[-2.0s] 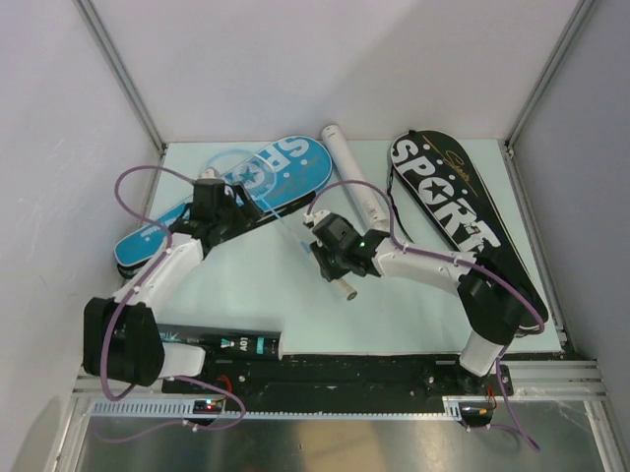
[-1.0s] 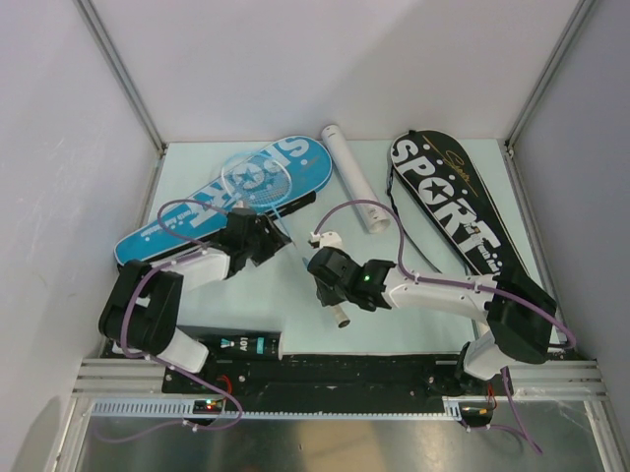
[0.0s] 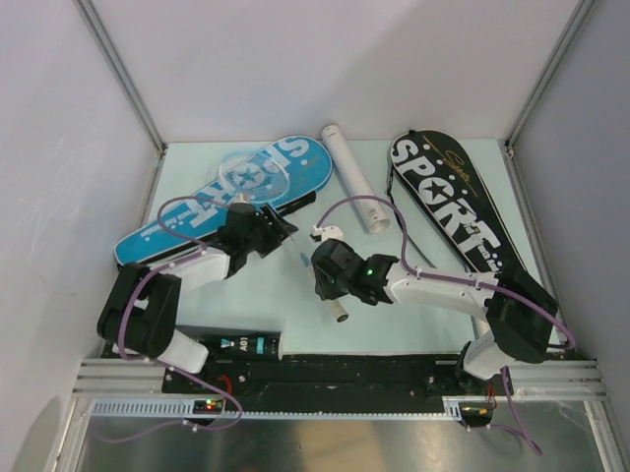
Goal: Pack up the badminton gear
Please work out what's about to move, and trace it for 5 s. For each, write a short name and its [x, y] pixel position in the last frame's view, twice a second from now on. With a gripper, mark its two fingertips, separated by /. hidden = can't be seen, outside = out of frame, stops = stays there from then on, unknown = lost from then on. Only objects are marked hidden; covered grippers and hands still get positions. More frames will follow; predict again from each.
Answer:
blue badminton racket: [287, 233] [288, 227] [292, 219] [317, 197] [362, 172] [383, 170] [395, 167] [408, 159] [405, 157] [369, 197] [325, 253]
blue racket bag: [230, 202] [230, 202] [230, 202] [230, 202] [230, 202] [230, 202] [230, 202] [230, 202] [232, 199] [251, 182] [241, 197]
robot's left gripper: [282, 241]/[296, 228] [297, 232]/[297, 232] [299, 219]/[299, 219] [282, 213]/[303, 209] [248, 197]/[271, 211] [240, 209]/[255, 224] [240, 199]/[253, 214] [259, 200]/[271, 215] [269, 206]/[269, 206] [252, 147]/[252, 147] [246, 148]/[246, 148]
robot's right gripper: [319, 289]/[326, 287] [305, 300]/[324, 292] [295, 285]/[301, 284] [316, 271]/[318, 271] [351, 262]/[354, 262] [377, 263]/[380, 262] [380, 258]/[384, 258] [390, 249]/[394, 249] [391, 247]/[395, 247] [375, 277]/[379, 277] [347, 325]/[351, 324]

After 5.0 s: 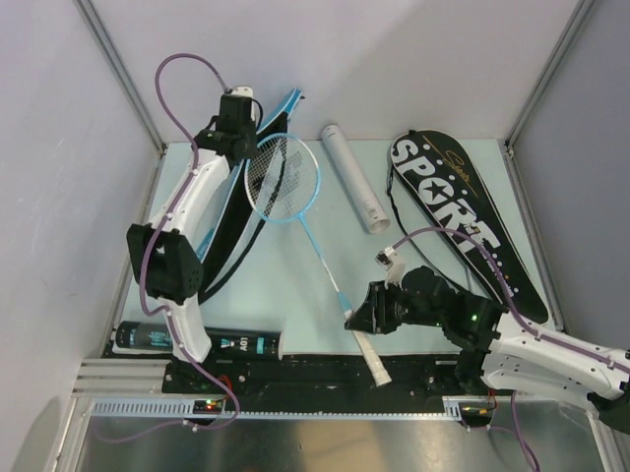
blue badminton racket: [321, 258] [316, 247] [309, 230] [306, 222] [305, 222] [305, 222] [306, 224] [306, 227] hidden hidden hidden
blue racket bag: [240, 199] [256, 211] [272, 219] [276, 222] [275, 223] [278, 223] [287, 223] [296, 222] [297, 224] [297, 228] [296, 234]
robot's left gripper: [246, 149]/[246, 149] [263, 158]/[263, 158] [279, 159]/[281, 158] [269, 230]/[287, 227] [272, 241]/[291, 242] [286, 247]/[286, 247] [305, 234]/[305, 234] [306, 239]/[306, 239] [302, 235]/[302, 235] [301, 245]/[301, 245] [291, 244]/[291, 244]
robot's right gripper: [347, 324]/[351, 323] [334, 309]/[339, 309] [319, 265]/[323, 266] [314, 264]/[318, 265] [312, 262]/[316, 263] [313, 260]/[317, 261] [315, 258]/[319, 259] [311, 273]/[315, 273] [308, 271]/[312, 272] [307, 265]/[326, 268] [384, 280]/[405, 283]

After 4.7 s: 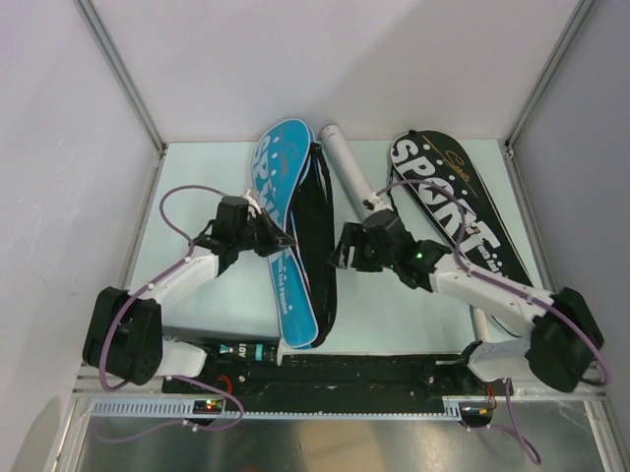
black racket bag: [464, 222] [464, 222] [464, 222] [475, 218] [478, 217] [477, 217] [477, 218] [478, 218] stops
robot's right gripper: [331, 259]/[352, 261] [417, 290]/[435, 294] [435, 253]/[450, 253] [462, 233]/[476, 233] [455, 236]/[469, 237] [420, 246]/[423, 246] [442, 243]/[442, 243] [479, 226]/[479, 226] [469, 236]/[474, 236] [465, 268]/[475, 269] [465, 270]/[476, 272]

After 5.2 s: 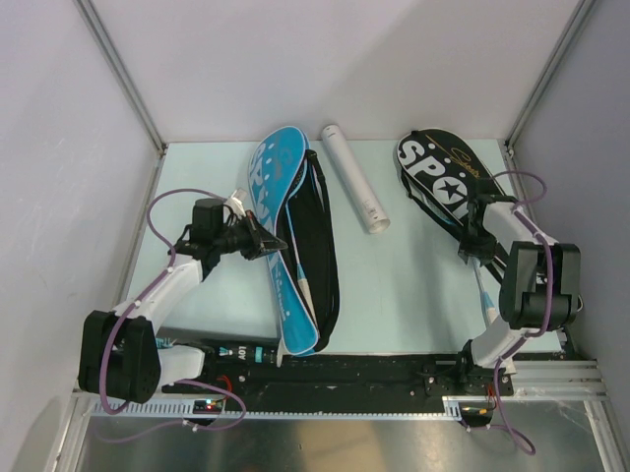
blue badminton racket: [471, 248] [458, 249] [444, 249] [431, 255] [419, 271] [428, 276] [437, 269] [429, 260] [430, 264] stops
black racket bag: [482, 215] [478, 214] [474, 212] [469, 212] [463, 216] [468, 216] [486, 219] [493, 219] [494, 220] [491, 220] [487, 220]
robot's right gripper: [469, 262]/[481, 264] [471, 268]/[483, 270] [461, 265]/[461, 265] [429, 244]/[429, 244] [411, 265]/[411, 265] [429, 267]/[429, 267] [441, 264]/[441, 264] [432, 258]/[435, 262] [442, 221]/[454, 225] [436, 234]/[439, 234] [434, 236]/[434, 236]

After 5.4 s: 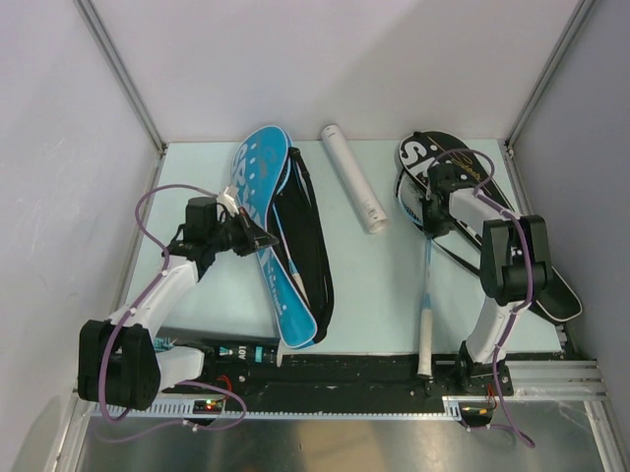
blue badminton racket: [427, 269] [426, 269] [425, 269] [425, 269] [425, 269] [425, 269] [425, 269] [424, 269] [421, 262] [406, 233] [364, 259]
black racket bag: [483, 220] [482, 220] [462, 230] [453, 230] [461, 233] [476, 238] stops
robot's right gripper: [429, 236]/[431, 236] [424, 237]/[424, 237] [398, 226]/[398, 226] [421, 183]/[421, 183] [483, 211]/[483, 211] [471, 202]/[489, 209] [421, 242]/[439, 247] [417, 241]/[429, 245] [422, 234]/[422, 234] [407, 207]/[407, 207] [350, 242]/[350, 242]

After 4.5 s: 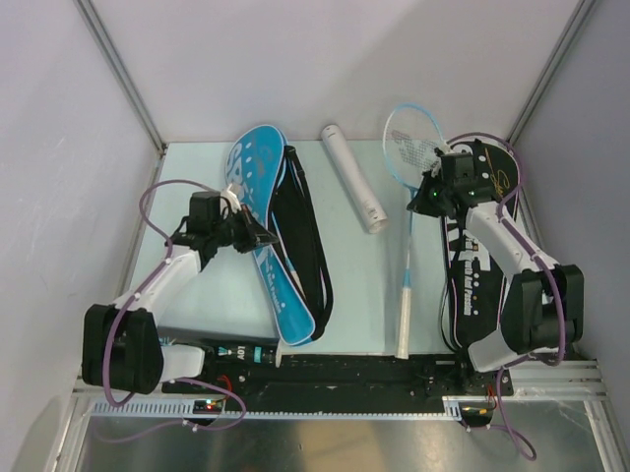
blue badminton racket: [409, 231] [365, 257] [354, 279] [345, 281] [329, 270] [325, 272] [330, 269] [319, 264] [317, 264] [315, 263] [309, 261]
blue racket bag: [281, 232] [281, 233] [284, 236] [289, 243] [281, 241] [273, 248] [283, 250] [285, 252] stops
robot's left gripper: [276, 239]/[276, 239] [278, 238]/[278, 238] [287, 237]/[287, 237] [304, 249]/[304, 249] [304, 249]/[304, 249] [304, 254]/[304, 254] [314, 254]/[314, 254] [313, 258]/[313, 258] [311, 263]/[311, 263] stops
robot's right gripper: [410, 207]/[410, 207] [352, 238]/[352, 238] [343, 260]/[343, 260] [334, 252]/[334, 252] [313, 245]/[313, 245] [311, 254]/[311, 254] [307, 252]/[307, 252] [300, 244]/[309, 243] [336, 277]/[350, 274] [360, 329]/[372, 325] [346, 316]/[348, 315]

